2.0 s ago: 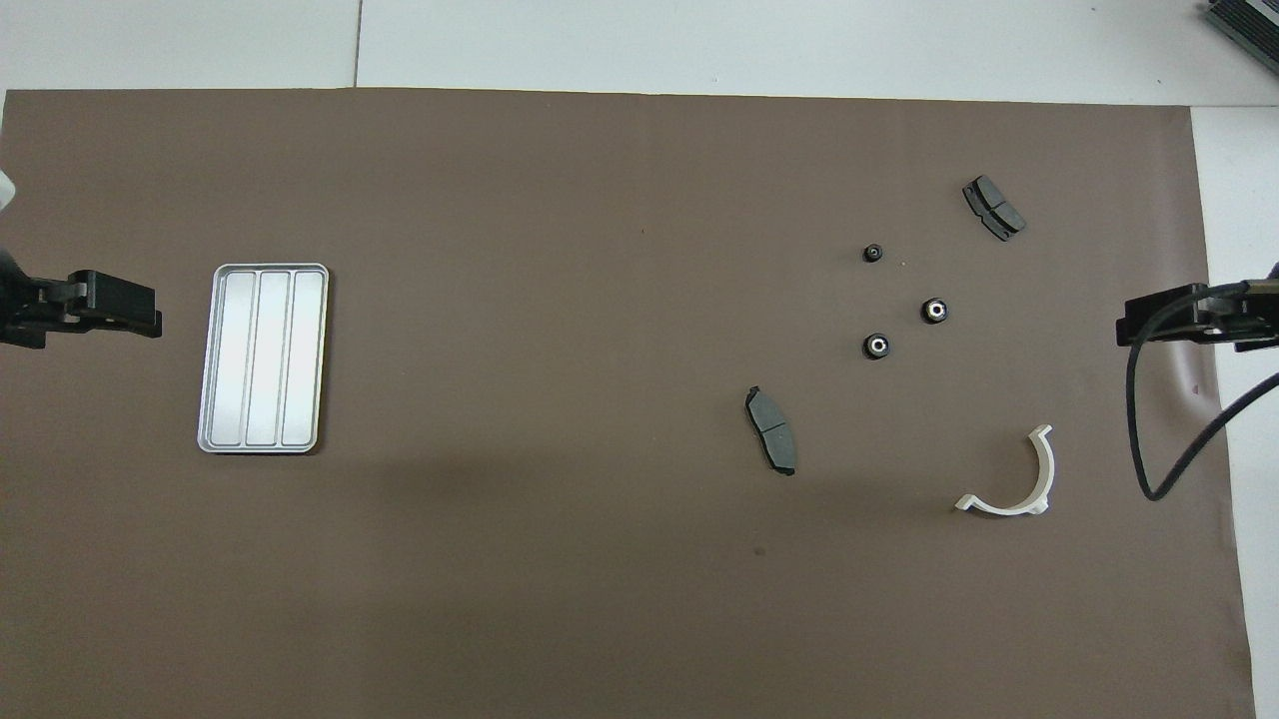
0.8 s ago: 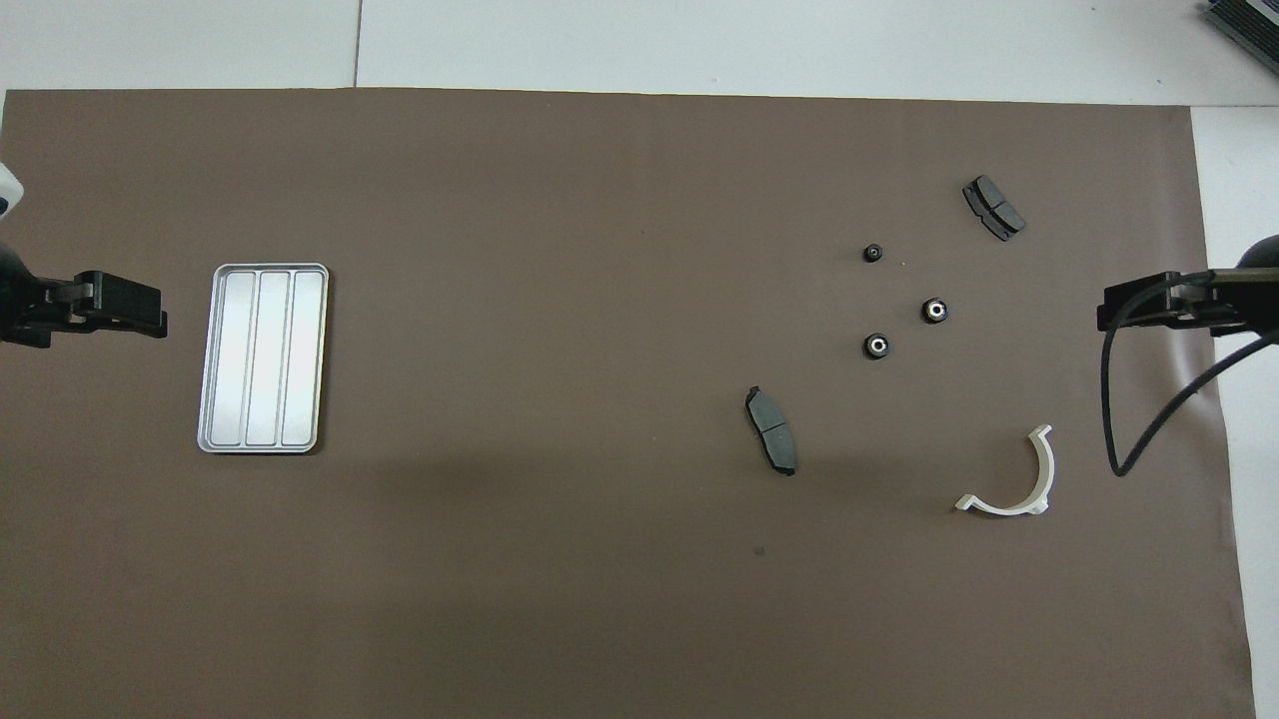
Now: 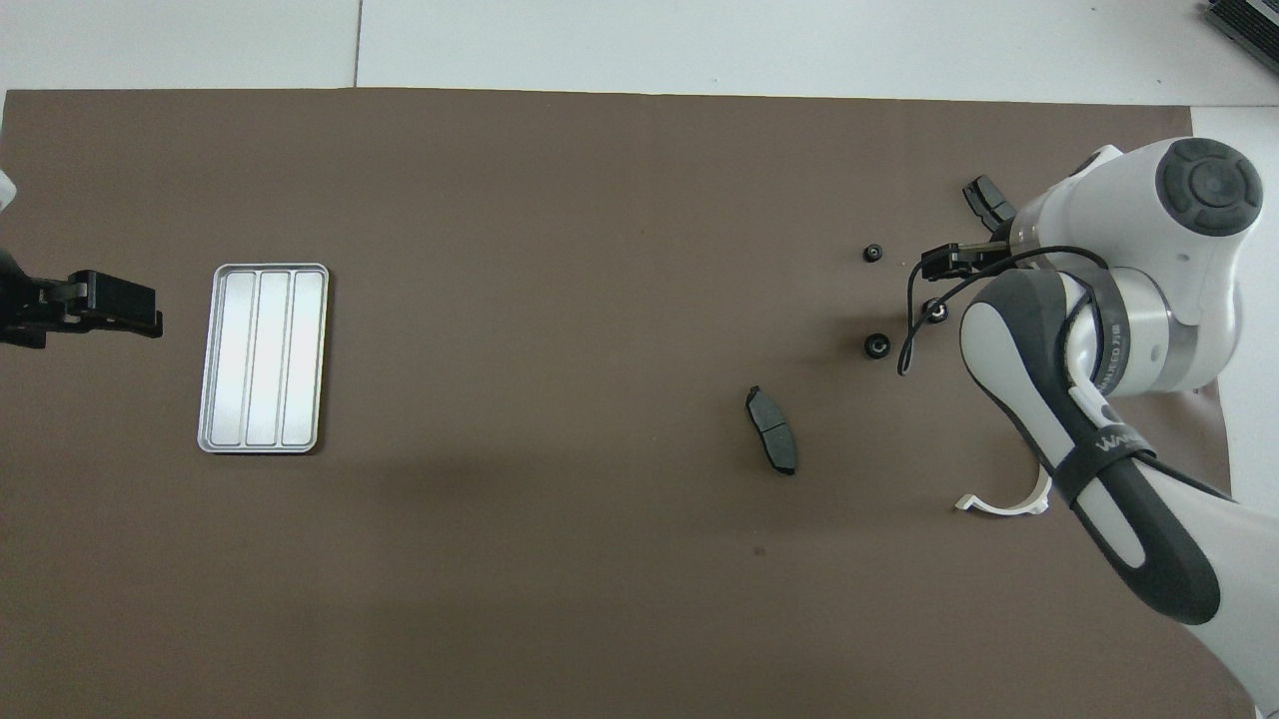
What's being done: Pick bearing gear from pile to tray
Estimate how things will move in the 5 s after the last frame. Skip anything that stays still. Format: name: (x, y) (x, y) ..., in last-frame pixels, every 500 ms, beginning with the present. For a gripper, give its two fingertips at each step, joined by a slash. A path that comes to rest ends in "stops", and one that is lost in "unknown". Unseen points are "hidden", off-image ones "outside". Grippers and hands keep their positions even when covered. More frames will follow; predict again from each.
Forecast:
black bearing gear with silver hub: (933, 310) (933, 310) (933, 310) hidden hidden hidden hidden hidden hidden hidden (604, 352)
robot's right gripper: (1011, 269)/(935, 271) (974, 281)/(906, 282) (974, 290)/(908, 294) (968, 300)/(903, 306) (955, 302)/(914, 305) (947, 302)/(923, 304) (951, 257)/(923, 255) (770, 262)/(742, 253) (607, 325)/(582, 314) (612, 340)/(588, 332) (647, 337)/(593, 317)

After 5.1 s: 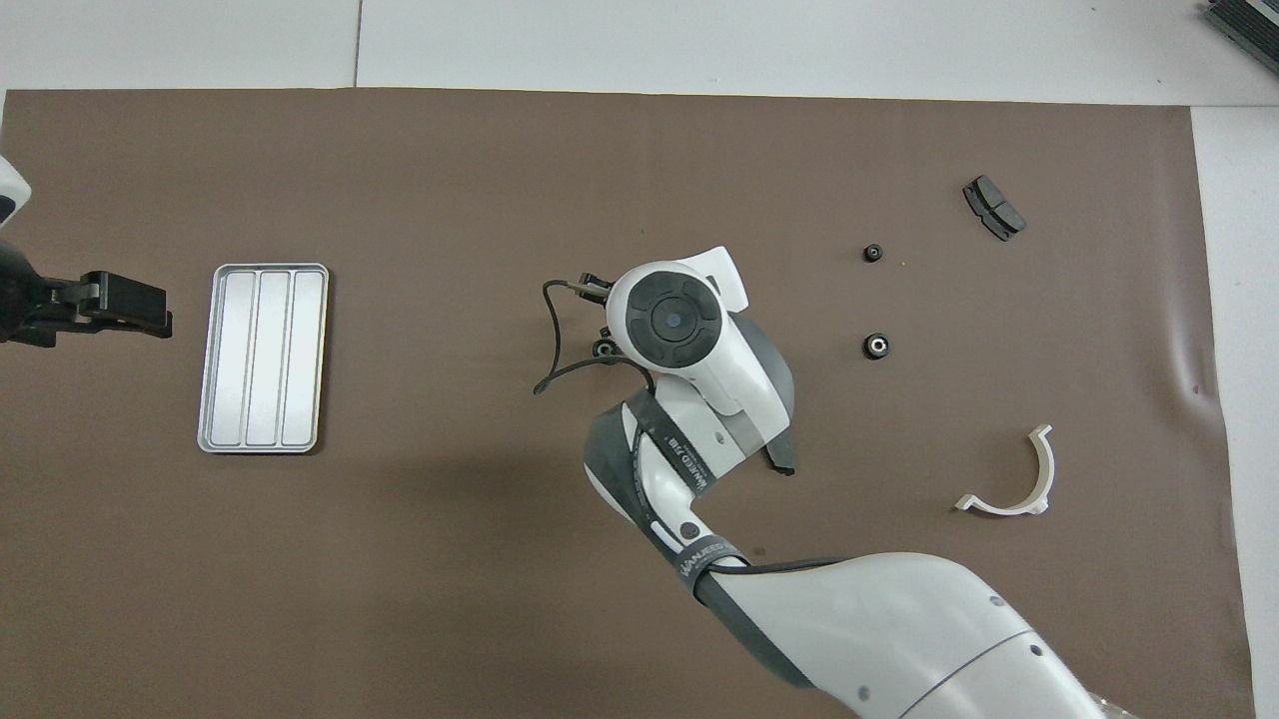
robot's left gripper: (157, 323)/(46, 333) (162, 323)/(50, 332) (308, 316)/(202, 325) (513, 310)/(425, 319) (607, 328)/(532, 329) (624, 324)/(555, 325) (634, 346)/(567, 345) (632, 355)/(576, 354) (626, 355)/(581, 354) (624, 354)/(581, 352) (624, 353)/(592, 351)
robot's right gripper: (671, 319)/(607, 294) (854, 228)/(780, 220) (926, 229)/(855, 234) (906, 250)/(843, 255) (895, 251)/(858, 253) (897, 253)/(861, 255) (891, 254)/(861, 255) (884, 255)/(867, 255) (891, 244)/(873, 244) (876, 242)/(858, 240) (860, 248)/(841, 245)

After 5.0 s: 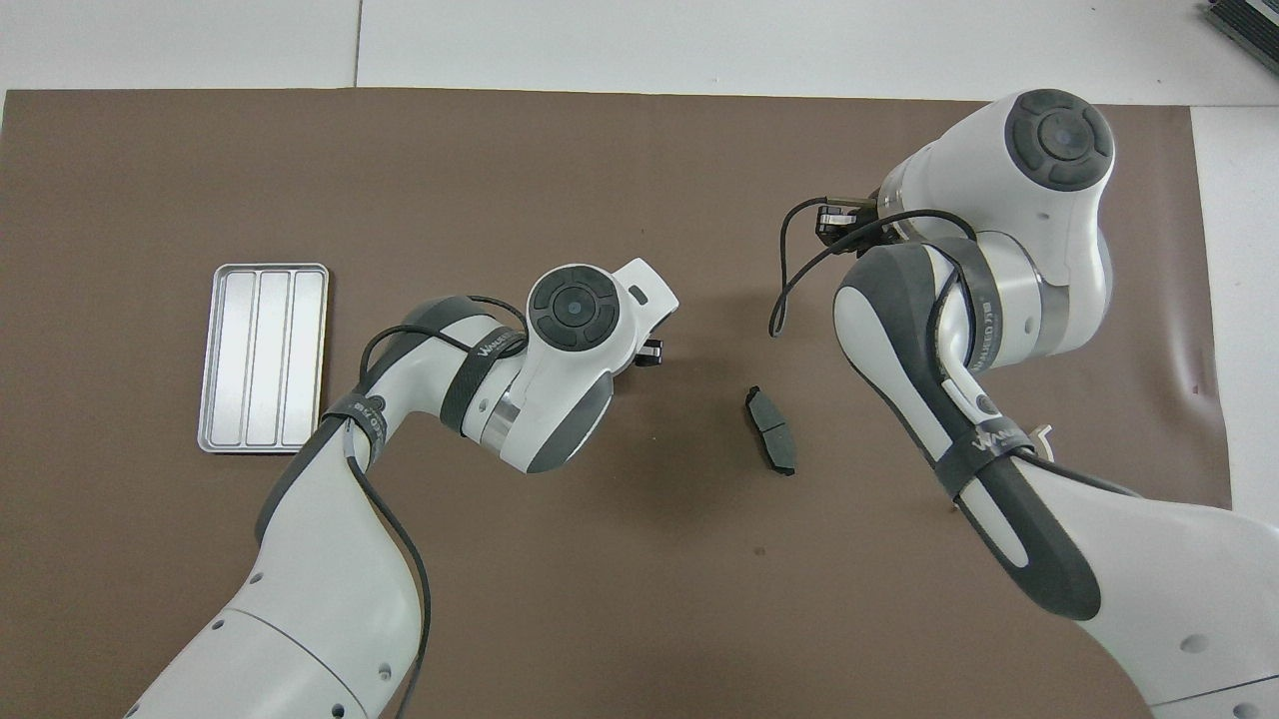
robot's left gripper: (623, 353)/(592, 351) (617, 353)/(592, 351) (498, 267)/(471, 268) (278, 263)/(250, 261) (264, 321)/(236, 318) (285, 310)/(217, 303) (426, 295)/(361, 295) (561, 311)/(501, 316) (606, 319)/(551, 322) (620, 314)/(567, 315) (630, 317)/(582, 318)
robot's right gripper: (859, 248)/(841, 245) (847, 251)/(828, 247) (773, 275)/(755, 270) (634, 333)/(617, 326) (629, 350)/(605, 341) (739, 305)/(669, 281) (910, 270)/(834, 272) (908, 316)/(841, 328) (904, 335)/(850, 346) (899, 341)/(855, 350) (897, 344)/(858, 352)

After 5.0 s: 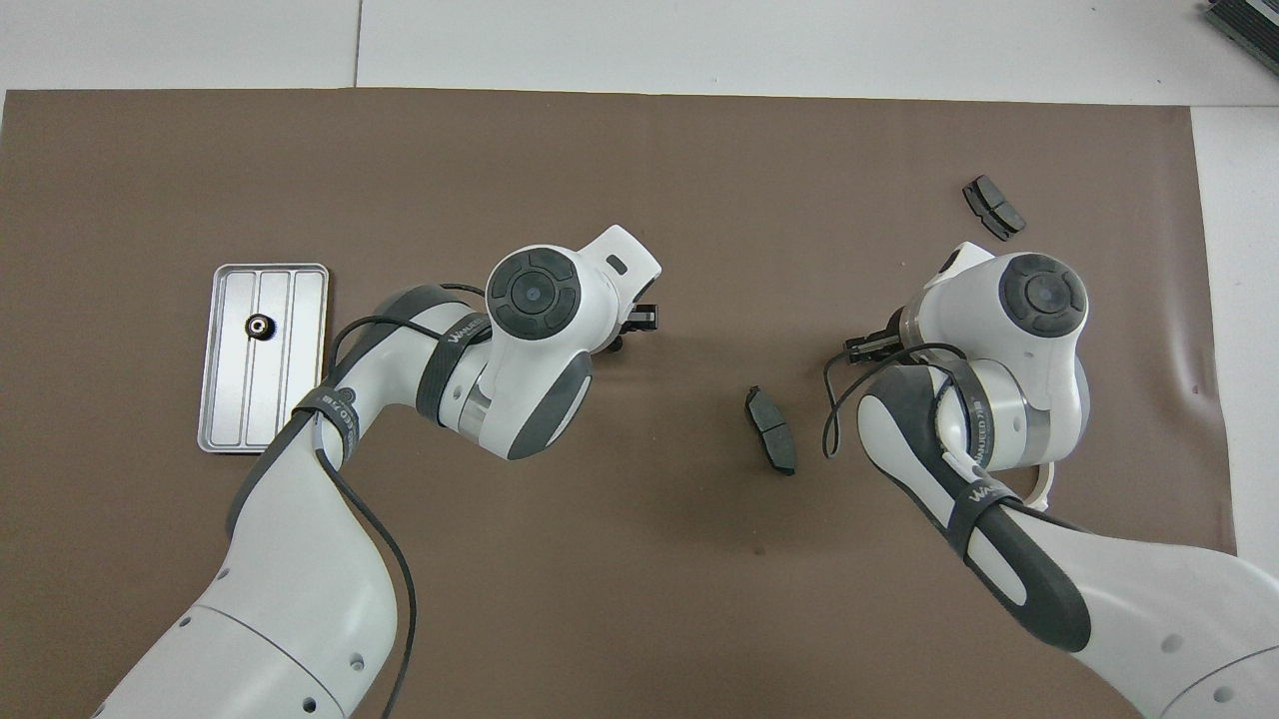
robot's left gripper: (631, 318)/(582, 318) (607, 300)/(562, 303) (617, 298)/(573, 301) (642, 337)/(598, 339) (636, 340)/(598, 342) (632, 341)/(602, 342) (626, 341)/(608, 341) (612, 328)/(594, 329) (442, 242)/(423, 246) (309, 306)/(289, 307) (298, 352)/(270, 354)
robot's right gripper: (897, 344)/(858, 352) (891, 345)/(864, 350) (888, 346)/(864, 351) (886, 346)/(862, 351) (886, 346)/(862, 351) (883, 341)/(858, 344) (868, 316)/(842, 316) (833, 297)/(806, 293) (772, 302)/(745, 296) (656, 339)/(631, 330) (617, 362)/(591, 353)

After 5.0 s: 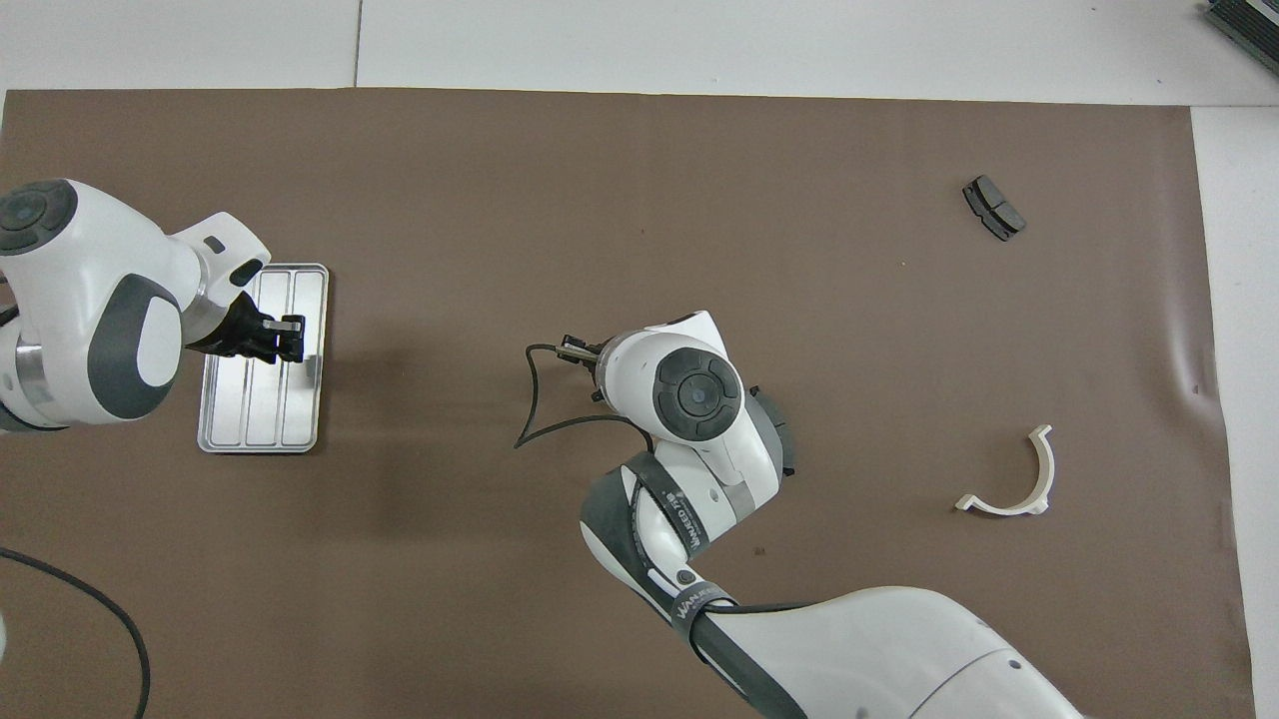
robot's left gripper: (296, 351)/(272, 353) (310, 339)/(253, 341) (412, 312)/(359, 313) (546, 313)/(494, 312) (603, 320)/(555, 317) (628, 343)/(582, 339) (629, 358)/(586, 354) (627, 359)/(588, 356) (623, 360)/(590, 358) (618, 361)/(593, 359) (612, 356)/(587, 354)
robot's right gripper: (615, 362)/(592, 354) (679, 333)/(614, 307) (857, 262)/(783, 243) (1028, 242)/(943, 229) (1191, 293)/(1086, 277) (1232, 330)/(1121, 317) (1235, 353)/(1125, 344) stops

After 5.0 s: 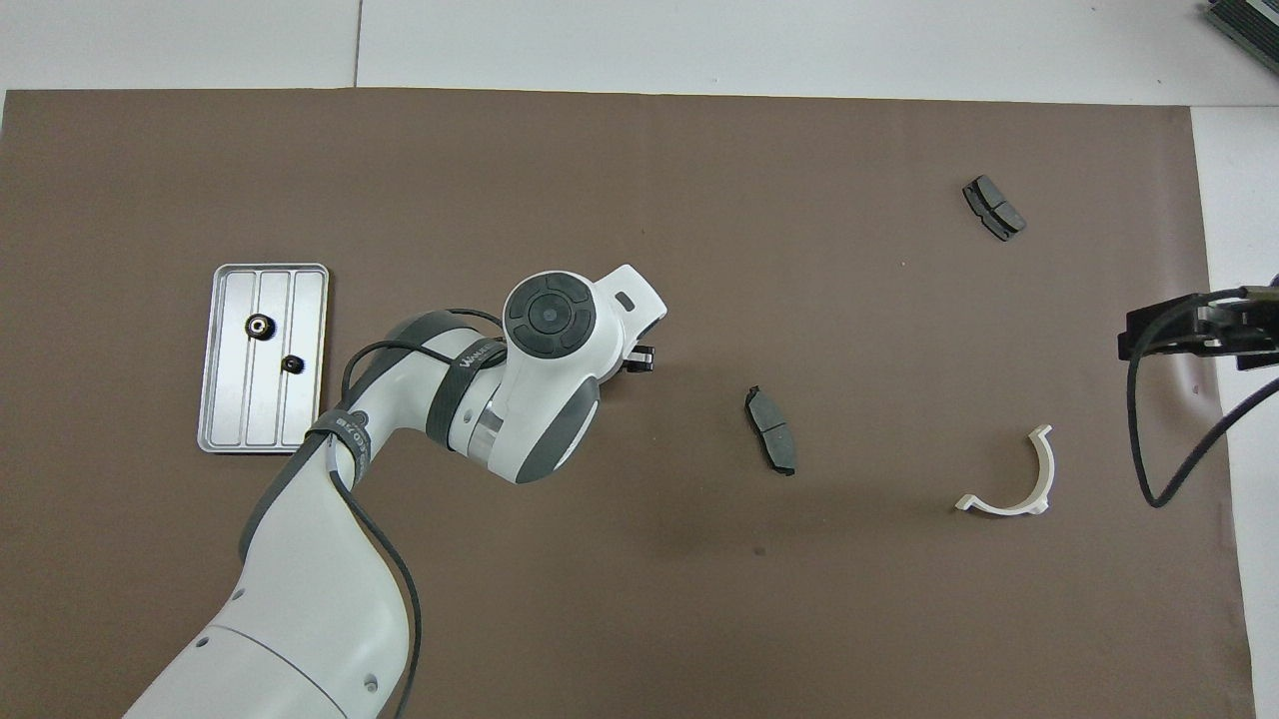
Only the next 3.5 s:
robot's left gripper: (615, 358)/(590, 356) (456, 280)/(429, 282) (287, 318)/(259, 315) (265, 370)/(240, 365) (259, 353)/(202, 341) (177, 291)/(88, 276) (94, 314)/outside (104, 328)/outside

